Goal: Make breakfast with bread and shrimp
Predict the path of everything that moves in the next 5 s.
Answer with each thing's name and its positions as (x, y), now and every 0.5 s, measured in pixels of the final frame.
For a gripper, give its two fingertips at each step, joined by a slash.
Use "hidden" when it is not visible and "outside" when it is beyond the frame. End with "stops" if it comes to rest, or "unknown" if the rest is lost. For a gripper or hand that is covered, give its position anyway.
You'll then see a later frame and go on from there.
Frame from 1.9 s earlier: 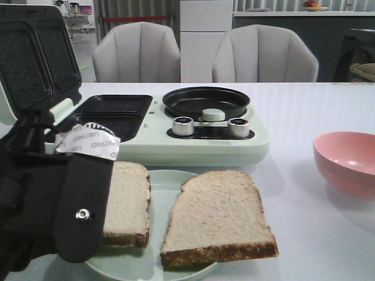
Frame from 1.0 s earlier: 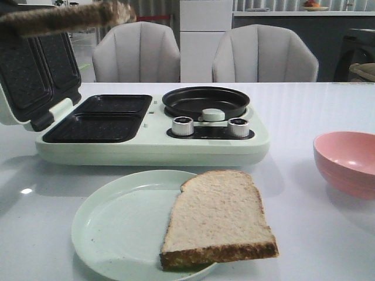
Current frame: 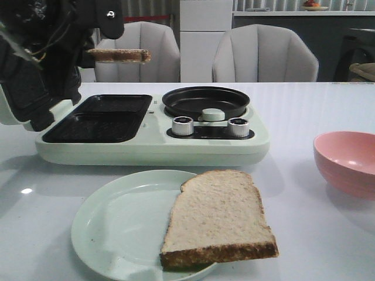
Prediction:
bread slice: (118, 56) (129, 62) (125, 75) (121, 89) (118, 97) stops
robot's left gripper: (86, 47)/(87, 58) (105, 58)/(106, 67) (98, 85)/(98, 93) (99, 79)/(101, 105) (93, 43)/(104, 70) outside outside outside outside outside outside
robot's right gripper: outside outside outside outside outside outside outside outside outside outside (316, 182)/(365, 206)

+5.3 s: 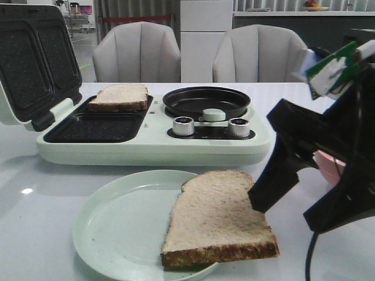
bread slice: (219, 219) (219, 219) (223, 203) (227, 188) (211, 143) (156, 74) (82, 82) (86, 112) (92, 122) stops
robot's right gripper: (262, 206)/(309, 228) (231, 209)/(273, 228) (219, 209)/(259, 229) (227, 202)/(245, 211) (229, 140)/(246, 150) (157, 42)/(171, 57) (90, 66)/(101, 77) (89, 92)/(110, 107) (125, 84)/(149, 93) (195, 0)/(223, 7) outside

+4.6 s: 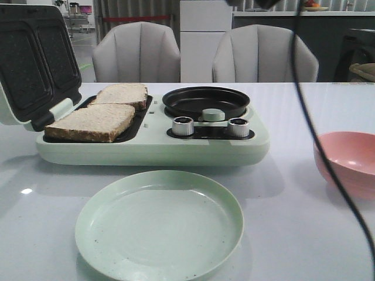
mint green sandwich maker lid: (34, 64) (34, 64) (34, 64) (34, 64) (34, 64) (34, 64) (48, 66) (80, 81) (98, 101) stops
robot's left gripper: outside outside outside outside outside outside outside (39, 39)/(44, 35) (99, 36)/(105, 34) outside outside
robot's right gripper: outside/(253, 2) outside outside outside outside outside outside outside outside outside outside

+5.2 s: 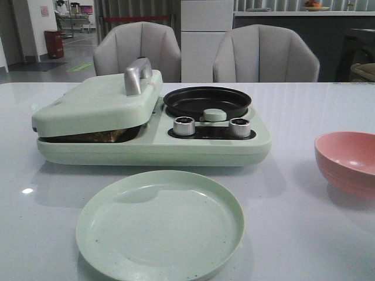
pink bowl: (355, 164) (355, 164) (355, 164) (355, 164) (345, 141) (313, 43) (245, 13) (218, 22) (224, 5) (222, 11) (210, 42)
shrimp: hidden hidden hidden hidden hidden (309, 69) hidden (213, 47) (222, 22) (219, 33) (208, 71)
shrimp: hidden hidden hidden hidden hidden (342, 74) hidden (231, 44) (238, 17) (235, 27) (223, 67)
robot's right gripper: outside outside outside outside outside (350, 21)/(363, 18) outside (220, 4)/outside outside outside (206, 21)/(207, 10)

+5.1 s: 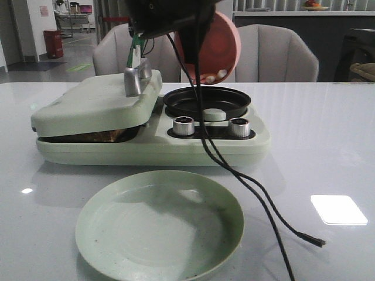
pink bowl: (207, 47) (214, 33) (220, 18) (284, 42) (358, 104) (352, 161) (348, 164) stops
shrimp: (206, 79) (205, 91) (204, 103) (204, 108) stops
shrimp: (221, 74) (220, 89) (218, 103) (218, 109) stops
robot's right gripper: (206, 16)/(207, 4) outside outside outside outside outside outside outside outside outside outside

